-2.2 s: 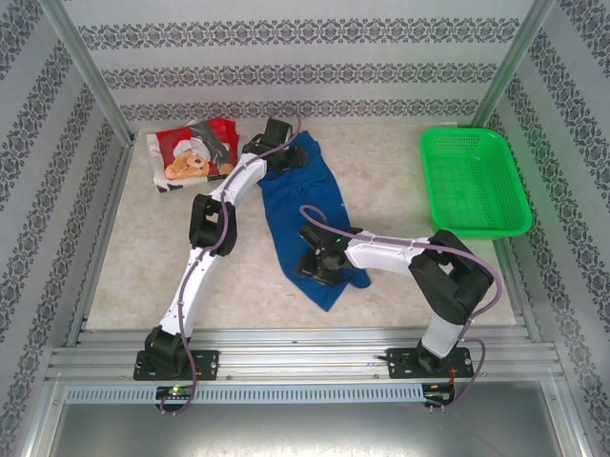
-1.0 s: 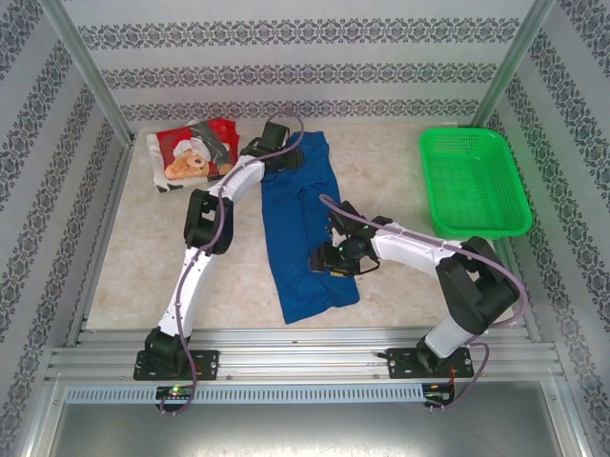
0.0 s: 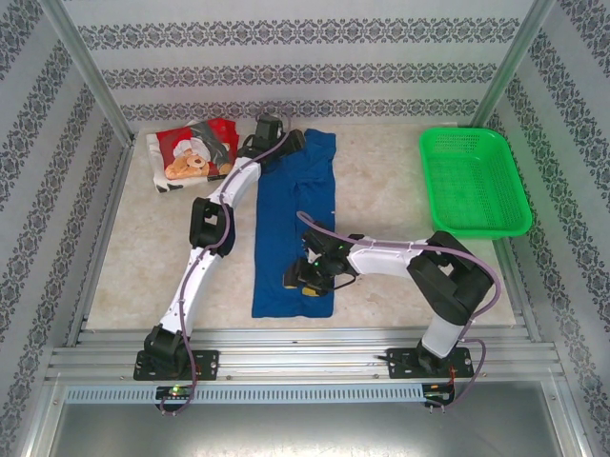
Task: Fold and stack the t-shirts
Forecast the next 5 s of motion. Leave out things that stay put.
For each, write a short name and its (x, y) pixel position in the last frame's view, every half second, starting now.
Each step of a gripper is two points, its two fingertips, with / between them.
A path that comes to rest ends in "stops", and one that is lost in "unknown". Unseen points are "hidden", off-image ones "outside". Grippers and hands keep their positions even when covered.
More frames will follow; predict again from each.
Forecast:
blue t-shirt: (295, 226) (295, 226) (295, 226) (295, 226) (295, 226) (295, 226) (295, 226) (295, 226) (296, 224) (296, 221) (296, 206)
robot's left gripper: (281, 145)/(297, 138) (269, 106)/(290, 91) (234, 238)/(254, 228) (235, 318)/(250, 307) (247, 319)/(261, 310) (249, 320)/(261, 312) (250, 320)/(260, 313) (264, 309)/(270, 305) (275, 293)/(276, 292) (274, 292)/(274, 292) (265, 259)/(265, 258)
robot's right gripper: (287, 287)/(303, 293) (289, 273)/(311, 280) (334, 290)/(354, 299) (330, 305)/(347, 313) (324, 308)/(342, 315) (323, 309)/(340, 315) (324, 309)/(340, 315) (325, 309)/(340, 314) (332, 312)/(338, 314) (320, 297)/(321, 298) (334, 270)/(335, 271)

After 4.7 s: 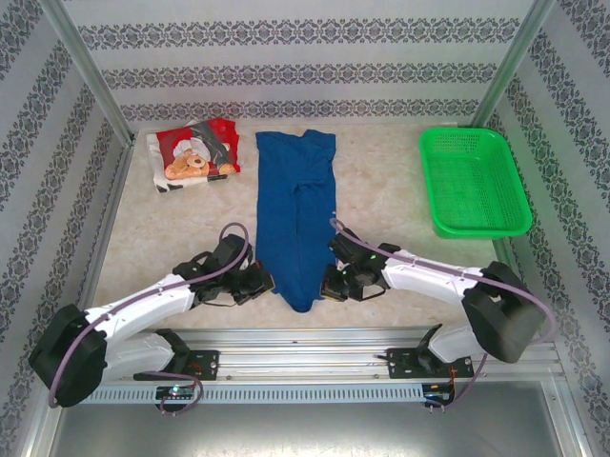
blue t-shirt: (296, 219) (295, 197) (295, 190) (295, 190) (295, 189) (295, 189) (295, 189) (295, 189) (295, 189) (295, 187) (289, 189)
robot's left gripper: (272, 286)/(272, 286) (261, 240)/(261, 240) (257, 202)/(257, 202) (266, 196)/(266, 196) (263, 196)/(271, 188) (250, 157)/(262, 144) (248, 235)/(261, 225) (251, 249)/(263, 240) (259, 244)/(269, 237) (266, 231)/(267, 231) (262, 226)/(262, 225)
robot's right gripper: (324, 294)/(325, 295) (336, 247)/(337, 248) (331, 201)/(331, 201) (331, 196)/(331, 196) (328, 189)/(335, 193) (331, 160)/(345, 168) (324, 237)/(342, 244) (321, 240)/(337, 247) (322, 243)/(336, 249) (325, 235)/(326, 235) (321, 223)/(322, 223)

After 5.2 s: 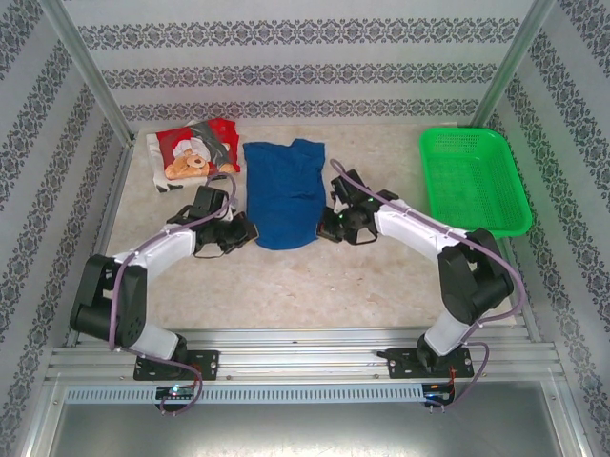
blue t-shirt: (285, 194) (278, 227) (270, 232) (270, 222) (270, 219) (270, 218) (270, 212) stops
robot's left gripper: (257, 235)/(257, 235) (246, 269)/(246, 269) (238, 272)/(239, 272) (232, 247)/(232, 247) (227, 223)/(228, 223) (229, 206)/(230, 206) (234, 194)/(234, 194) (227, 178)/(239, 158) (215, 185)/(231, 171) (214, 218)/(234, 206) (230, 217)/(248, 208)
robot's right gripper: (319, 235)/(320, 235) (315, 280)/(316, 280) (311, 267)/(312, 268) (309, 231)/(310, 232) (307, 205)/(307, 205) (306, 189)/(307, 190) (307, 184)/(308, 184) (310, 169)/(324, 177) (318, 174)/(339, 181) (306, 215)/(335, 218) (312, 222)/(341, 223)

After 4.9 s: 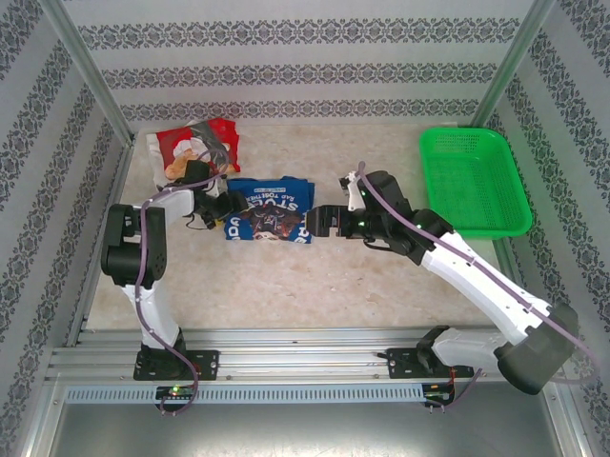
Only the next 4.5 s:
blue t-shirt: (270, 209) (275, 208) (281, 191) (251, 178) (220, 165) (190, 151) stops
robot's left gripper: (227, 219)/(246, 209) (247, 210)/(248, 210) (256, 176)/(257, 176) (243, 131)/(244, 131) (171, 127)/(172, 127) (156, 145)/(157, 144) (138, 168)/(158, 149) (104, 152)/(131, 132) (173, 243)/(204, 237) (181, 218)/(212, 217)
robot's right gripper: (309, 220)/(338, 221) (319, 223)/(348, 224) (330, 221)/(359, 225) (331, 227)/(360, 231) (325, 226)/(354, 233) (309, 223)/(338, 228) (301, 225)/(331, 229) (375, 217)/(410, 223) (408, 240)/(443, 245) (404, 209)/(437, 214)

